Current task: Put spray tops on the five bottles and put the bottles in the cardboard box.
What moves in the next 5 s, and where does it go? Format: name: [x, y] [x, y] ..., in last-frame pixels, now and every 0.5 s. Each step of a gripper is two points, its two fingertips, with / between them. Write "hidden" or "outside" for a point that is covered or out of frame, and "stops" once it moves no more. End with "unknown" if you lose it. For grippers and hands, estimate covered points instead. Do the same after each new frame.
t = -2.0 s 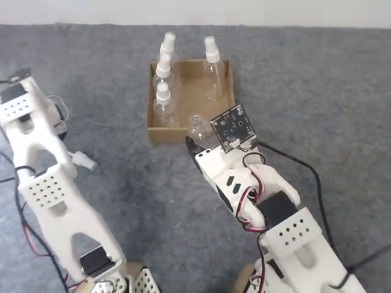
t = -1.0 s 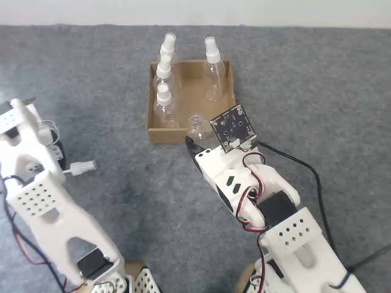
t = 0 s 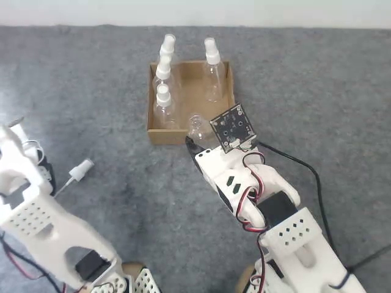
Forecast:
white spray top with tube: [78, 173] [78, 173] [77, 173] [77, 173] [77, 173] [77, 173] [77, 173] [77, 172] [72, 167] [67, 165] [62, 162]
left gripper: [32, 188]/[52, 192] [35, 172]/[55, 176] [47, 167]/[69, 174] [60, 165]/[85, 175] [67, 163]/[92, 173] [72, 162]/[97, 172] [74, 165]/[99, 175] [78, 165]/[94, 173] [74, 160]/[86, 167] [71, 159]/[83, 166] [67, 157]/[80, 164]

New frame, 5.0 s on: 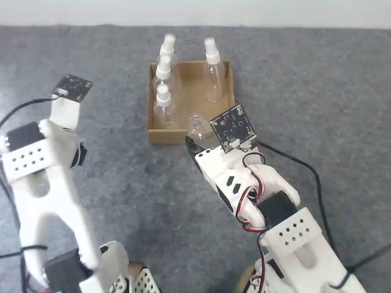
white spray top with tube: [62, 162] [63, 161] [62, 161] [59, 157] [60, 151] [57, 142] [53, 129] [47, 113] [60, 100] [62, 96] [67, 101]
clear plastic bottle: [200, 135] [194, 140] [186, 140] [181, 142] [168, 153] [163, 157] [163, 157] [161, 157] [155, 168] stops
left gripper: [67, 157]/[80, 164] [66, 153]/[79, 157] [62, 148]/[75, 149] [52, 139]/[66, 135] [44, 130]/[59, 124] [35, 123]/[52, 116] [27, 112]/[45, 102] [20, 98]/[38, 86] [33, 85]/[53, 73] [35, 82]/[55, 69] [42, 86]/[61, 74]
right gripper: [186, 136]/[214, 124] [178, 142]/[204, 127] [168, 143]/[193, 124] [162, 146]/[187, 126] [146, 155]/[169, 134] [140, 159]/[162, 136] [139, 159]/[162, 136] [139, 159]/[161, 136] [132, 171]/[153, 147] [131, 175]/[150, 150] [130, 175]/[150, 150]

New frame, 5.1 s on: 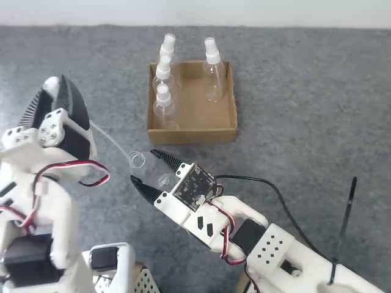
white spray top with tube: [69, 103] [101, 114] [113, 127] [133, 136] [137, 141] [138, 140] [141, 138] [142, 136] [142, 137] [142, 137] [142, 140]
clear plastic bottle: [154, 171] [154, 171] [153, 172] [154, 172] [155, 173] [156, 173] [157, 167] stops
left gripper: [43, 87]/[63, 75] [81, 93]/[102, 85] [92, 107]/[113, 100] [119, 117]/[138, 115] [125, 124]/[144, 123] [126, 124]/[148, 125] [129, 130]/[158, 133] [125, 129]/[160, 133] [112, 120]/[147, 120] [99, 111]/[133, 107] [95, 120]/[130, 116]
right gripper: [130, 175]/[150, 150] [131, 175]/[150, 150] [130, 176]/[150, 151] [131, 176]/[150, 151] [133, 179]/[152, 153] [134, 177]/[154, 151] [137, 168]/[158, 145] [138, 163]/[161, 141] stops

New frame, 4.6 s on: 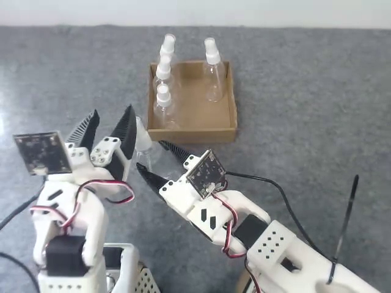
white spray top with tube: [142, 137] [142, 141] [142, 140] [141, 140] [144, 136] [156, 135] [158, 147] [161, 149] [173, 140] [191, 120] [212, 102]
clear plastic bottle: [159, 163] [159, 165] [159, 164] [159, 164] [158, 158] [160, 153] [155, 149] [154, 147] [168, 140] [186, 121] [207, 105]
left gripper: [96, 109]/[131, 104] [95, 123]/[130, 119] [95, 124]/[131, 121] [76, 123]/[114, 117] [73, 126]/[108, 119] [108, 124]/[141, 125] [112, 124]/[145, 125] [83, 129]/[115, 123] [70, 135]/[99, 125] [75, 138]/[102, 128] [77, 138]/[103, 129]
right gripper: [136, 162]/[159, 141] [137, 165]/[159, 143] [136, 163]/[158, 141] [136, 162]/[158, 140] [137, 159]/[159, 136] [143, 158]/[167, 133] [140, 158]/[162, 134] [140, 156]/[164, 134] [155, 147]/[179, 128] [171, 125]/[198, 110] [192, 106]/[222, 95]

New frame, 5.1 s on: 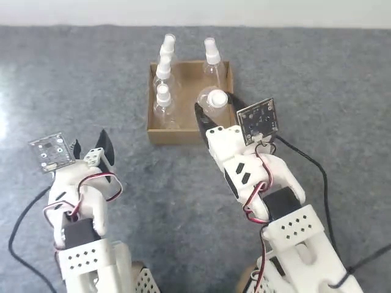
white spray top with tube: [216, 99] [213, 87] [211, 84] [208, 87] [210, 85] [215, 87] [217, 88] stops
clear plastic bottle: [211, 101] [213, 103] [212, 104] [210, 106] [211, 106] [214, 107] [216, 108] stops
right gripper: [196, 103]/[227, 92] [197, 95]/[227, 89] [199, 98]/[227, 92] [197, 102]/[224, 95] [198, 101]/[225, 95] [201, 103]/[227, 98] [203, 107]/[229, 102] [204, 113]/[230, 107] [205, 118]/[231, 111] [205, 120]/[231, 113] [206, 121]/[230, 114]

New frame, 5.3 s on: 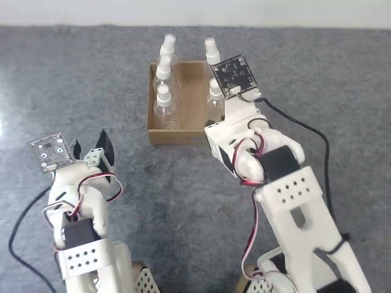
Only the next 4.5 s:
left gripper: [77, 139]/[103, 129] [76, 139]/[85, 137] [77, 139]/[82, 138] [77, 139]/[80, 138] [77, 138]/[80, 137] [77, 137]/[80, 137] [79, 137]/[82, 136] [82, 136]/[85, 136] [78, 137]/[81, 136] [76, 137]/[79, 137]
right gripper: [208, 121]/[230, 115] [214, 118]/[228, 114] [221, 118]/[231, 115] [229, 124]/[236, 122] [237, 144]/[243, 142] [249, 154]/[256, 153] [266, 155]/[273, 155] [274, 162]/[281, 162] [271, 170]/[277, 170] [271, 168]/[277, 168]

